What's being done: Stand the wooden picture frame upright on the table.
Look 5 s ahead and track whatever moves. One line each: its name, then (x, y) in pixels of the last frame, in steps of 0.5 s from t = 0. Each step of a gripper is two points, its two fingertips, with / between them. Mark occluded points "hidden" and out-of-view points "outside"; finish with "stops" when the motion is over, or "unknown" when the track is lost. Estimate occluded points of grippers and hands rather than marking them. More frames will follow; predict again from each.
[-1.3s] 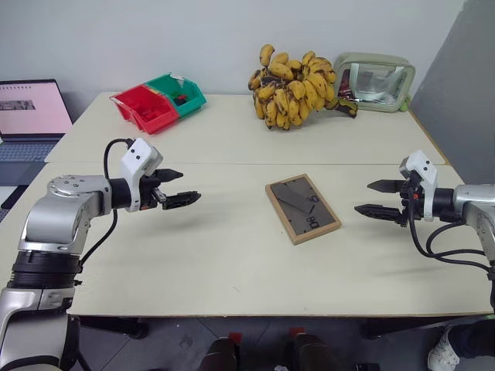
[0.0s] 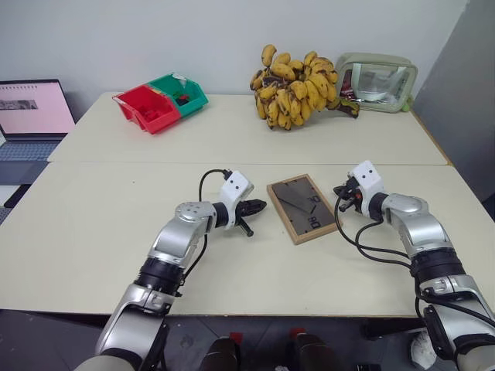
wooden picture frame: (303, 209) (293, 212) (272, 219) (257, 226) (256, 227) (258, 227) (258, 227) (256, 230) (255, 231) (253, 211) (247, 171)
left gripper: (267, 203)/(264, 204) (264, 204)/(261, 205) (246, 208)/(243, 209) (231, 217)/(228, 218) (218, 230)/(214, 231) (215, 240)/(210, 245) (233, 242)/(225, 251) (248, 241)/(240, 248) (256, 242)/(250, 248) (255, 228)/(252, 232) (246, 193)/(244, 196)
right gripper: (333, 189)/(336, 188) (315, 196)/(318, 195) (295, 208)/(298, 206) (280, 213)/(283, 212) (287, 211)/(290, 209) (289, 209)/(292, 208) (283, 217)/(286, 216) (278, 221)/(282, 220) (277, 216)/(280, 215) (287, 201)/(290, 199) (288, 176)/(293, 165)

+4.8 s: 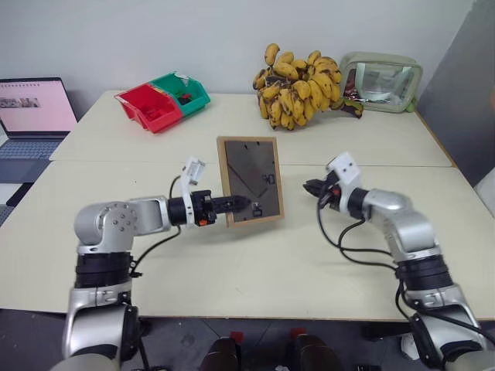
wooden picture frame: (251, 181) (242, 155) (245, 157) (251, 162) (254, 168) (255, 175) (267, 189) (267, 191) (273, 186) (259, 164) (248, 171)
left gripper: (251, 202)/(248, 206) (239, 179)/(237, 181) (241, 181)/(239, 183) (244, 185)/(242, 187) (247, 189)/(245, 191) (250, 193)/(246, 195) (258, 206)/(254, 206) (254, 204)/(250, 207) (234, 185)/(228, 198) (206, 200)/(185, 189) (215, 207)/(186, 185)
right gripper: (302, 185)/(306, 182) (267, 161)/(274, 138) (235, 163)/(251, 136) (242, 182)/(256, 149) (288, 198)/(296, 168) (312, 148)/(306, 182) (281, 152)/(283, 178) (277, 160)/(280, 164) (286, 161)/(287, 165) (265, 177)/(267, 177) (247, 201)/(252, 197)

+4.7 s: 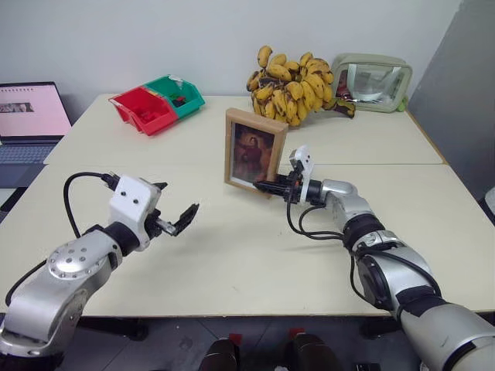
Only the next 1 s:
wooden picture frame: (254, 152) (244, 183) (249, 183)
left gripper: (199, 204)/(168, 184) (227, 209)/(198, 186) (217, 217)/(189, 197)
right gripper: (252, 184)/(256, 182) (243, 212)/(249, 208) (290, 226)/(298, 211)

